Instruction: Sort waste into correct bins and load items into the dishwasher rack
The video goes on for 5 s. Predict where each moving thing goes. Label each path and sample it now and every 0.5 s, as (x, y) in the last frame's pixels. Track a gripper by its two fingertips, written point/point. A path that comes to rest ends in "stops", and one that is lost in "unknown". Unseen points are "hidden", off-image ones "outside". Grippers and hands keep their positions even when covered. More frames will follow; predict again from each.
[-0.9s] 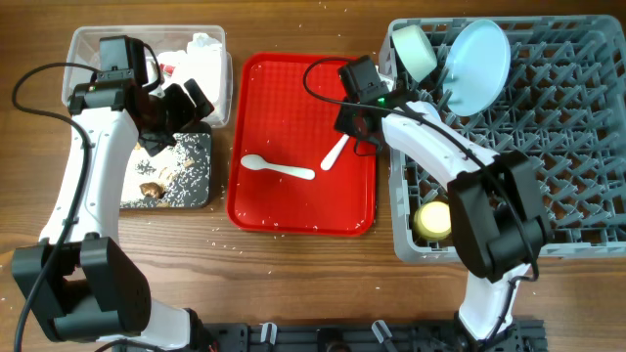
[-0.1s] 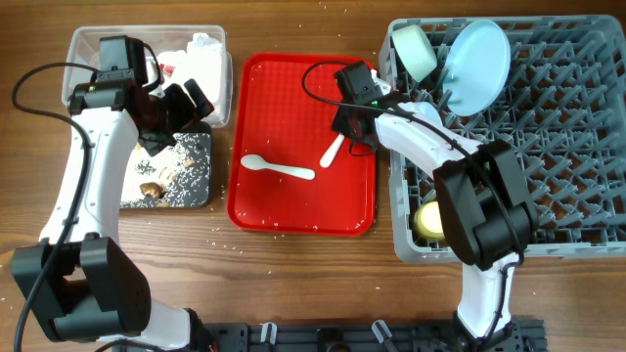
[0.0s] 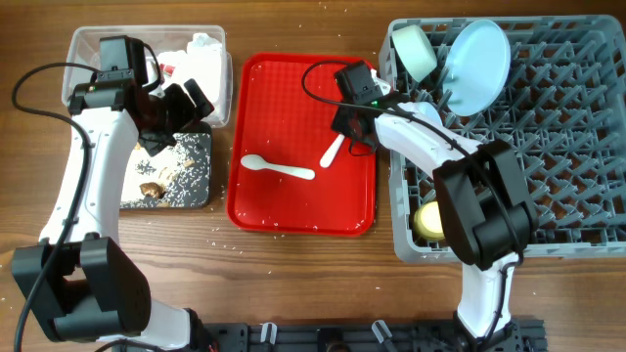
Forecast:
white plastic fork: (345, 135) (374, 127) (404, 126) (443, 166) (453, 177) stops
white plastic spoon: (277, 167) (277, 167) (277, 167) (277, 167) (277, 167) hidden hidden (275, 170) (348, 165) (456, 176) (464, 175)
robot's right gripper: (343, 122)/(360, 129) (344, 126)/(345, 126) (437, 95)/(438, 95) (478, 142)/(498, 153) (285, 126)/(310, 111) (248, 174)/(264, 158) (242, 172)/(259, 154) (251, 165)/(253, 164) (432, 51)/(433, 51) (487, 135)/(504, 150) (506, 126)/(582, 121)

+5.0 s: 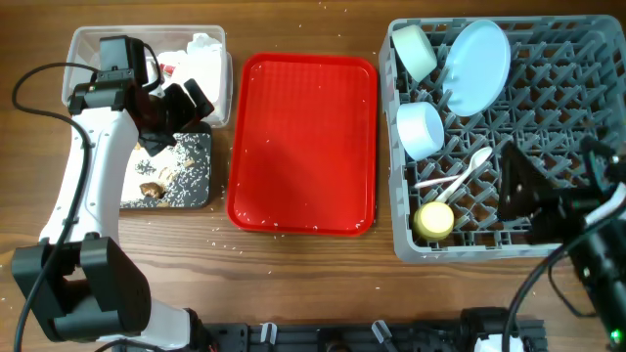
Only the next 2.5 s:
robot's left gripper: (174, 136)/(212, 108) (174, 135)/(212, 107) (174, 136)/(212, 107) (150, 143)/(193, 123) (157, 187)/(205, 182) (146, 192)/(195, 184)
robot's right gripper: (507, 137)/(583, 132) (456, 164)/(511, 160) (442, 181)/(491, 178) stops

